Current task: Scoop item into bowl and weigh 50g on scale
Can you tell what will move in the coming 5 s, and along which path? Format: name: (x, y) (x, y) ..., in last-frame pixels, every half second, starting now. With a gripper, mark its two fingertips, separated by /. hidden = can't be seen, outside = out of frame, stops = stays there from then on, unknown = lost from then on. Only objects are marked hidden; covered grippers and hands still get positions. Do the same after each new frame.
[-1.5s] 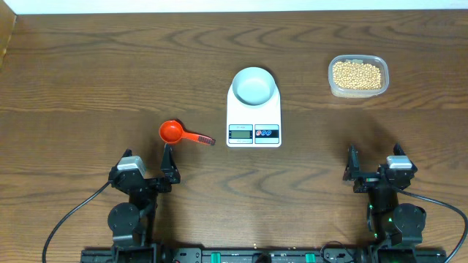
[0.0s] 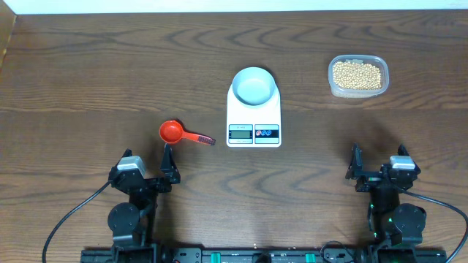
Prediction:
robot's left gripper: (131, 149)/(168, 146) (131, 149)/(168, 146) (131, 149)/(168, 146) (131, 149)/(168, 146) (131, 150)/(168, 146) (130, 146)/(166, 142) (127, 131)/(163, 124) (130, 136)/(164, 124) (130, 137)/(164, 125) (128, 137)/(162, 125) (124, 137)/(158, 123)

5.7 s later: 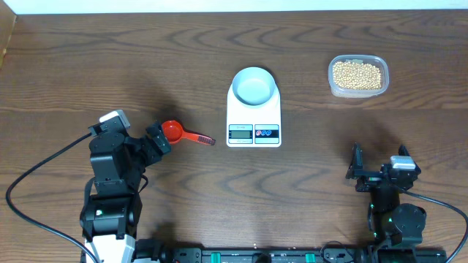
red measuring scoop: (183, 134) (183, 134) (183, 134) (183, 134) (183, 134) (183, 134) (183, 134) (183, 134) (183, 134) (182, 127) (180, 116)
robot's left gripper: (124, 137)/(158, 123) (126, 140)/(158, 124) (127, 144)/(152, 121) (143, 158)/(162, 132) (144, 157)/(163, 129) (146, 156)/(163, 132) (157, 151)/(171, 130) (162, 144)/(169, 130) (166, 139)/(167, 138) (165, 136)/(166, 136) (157, 121)/(158, 120)

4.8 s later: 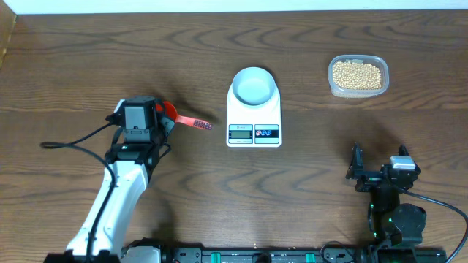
red measuring scoop: (178, 117) (181, 114) (176, 113) (167, 110) stops
robot's left gripper: (159, 121)/(159, 121) (160, 117)/(161, 116) (154, 116)/(155, 115) (146, 114)/(146, 113) stops
robot's right gripper: (357, 145)/(399, 147) (357, 145)/(399, 147) (357, 145)/(399, 147) (357, 145)/(399, 147) (360, 141)/(404, 143) (356, 137)/(400, 135) (338, 121)/(376, 115) (322, 104)/(352, 94) (321, 103)/(347, 91) (321, 102)/(343, 100) (322, 100)/(342, 100)

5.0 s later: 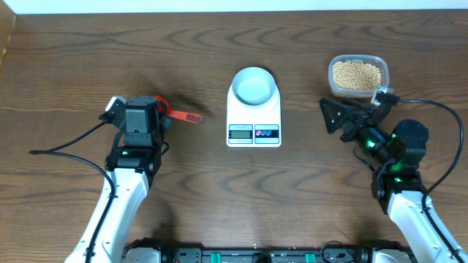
red measuring scoop: (170, 111) (180, 113) (186, 111) (191, 107) (205, 102) (227, 97) (248, 92) (252, 94) (258, 97) (264, 101) (267, 104)
robot's left gripper: (149, 116)/(149, 115) (161, 115)/(161, 114) (169, 111)/(170, 110) (173, 108)/(174, 107) (190, 96)/(191, 95) (218, 89)/(219, 88) (232, 87)/(233, 86) (236, 88)/(236, 88) (238, 89)/(238, 88) (249, 94)/(249, 93) (253, 96)/(253, 96)
robot's right gripper: (322, 100)/(342, 100) (311, 102)/(333, 99) (307, 103)/(329, 99) (299, 106)/(321, 101) (288, 111)/(308, 103) (281, 114)/(298, 104) (277, 117)/(293, 107) (277, 117)/(292, 107) (277, 117)/(290, 107) (278, 116)/(288, 108) (279, 116)/(284, 112)

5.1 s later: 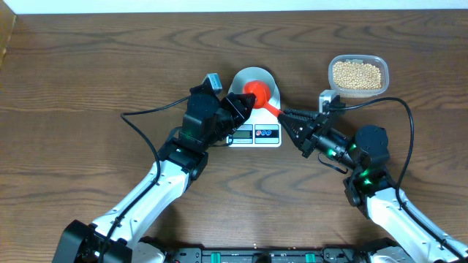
red measuring scoop: (268, 104) (268, 105) (268, 105) (269, 105) (281, 97) (302, 82) (323, 62) (334, 50) stops
robot's left gripper: (254, 97)/(254, 96) (254, 97)/(254, 97) (254, 98)/(254, 98) (253, 99)/(255, 97) (250, 99)/(255, 95) (246, 98)/(254, 96) (238, 100)/(248, 97) (231, 114)/(249, 108) (238, 112)/(239, 112) (235, 110)/(236, 110) (236, 118)/(237, 118)
robot's right gripper: (279, 115)/(283, 112) (280, 115)/(282, 113) (281, 114)/(281, 114) (281, 114)/(281, 114) (288, 108)/(288, 108) (312, 91)/(312, 91) (332, 72)/(332, 72) (341, 62)/(341, 62) stops

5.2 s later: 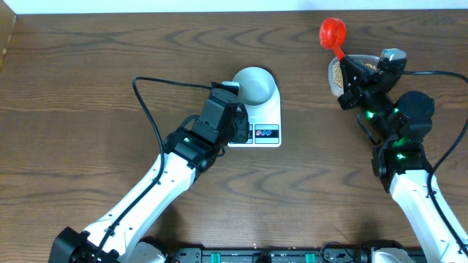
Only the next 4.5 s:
robot's left gripper: (240, 116)/(242, 116) (247, 119)/(248, 120) (250, 124)/(251, 124) (256, 129)/(257, 130) (258, 130)/(259, 130) stops

